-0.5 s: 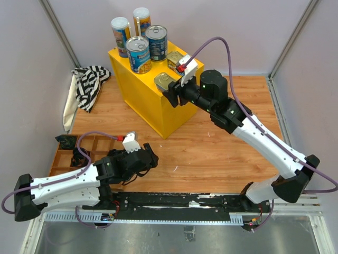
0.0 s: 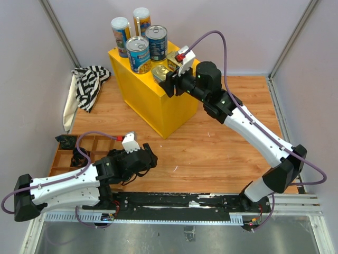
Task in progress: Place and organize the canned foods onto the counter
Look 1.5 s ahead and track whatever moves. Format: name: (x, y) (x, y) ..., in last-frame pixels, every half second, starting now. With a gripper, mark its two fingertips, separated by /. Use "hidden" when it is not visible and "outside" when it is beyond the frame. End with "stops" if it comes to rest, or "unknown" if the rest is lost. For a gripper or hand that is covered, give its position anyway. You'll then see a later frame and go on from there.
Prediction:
robot's left gripper: (143, 160)/(156, 157) (143, 160)/(157, 156) (146, 158)/(160, 155) (148, 155)/(162, 151)
robot's right gripper: (160, 83)/(169, 76) (158, 82)/(167, 75) (156, 84)/(172, 72) (166, 82)/(184, 68)

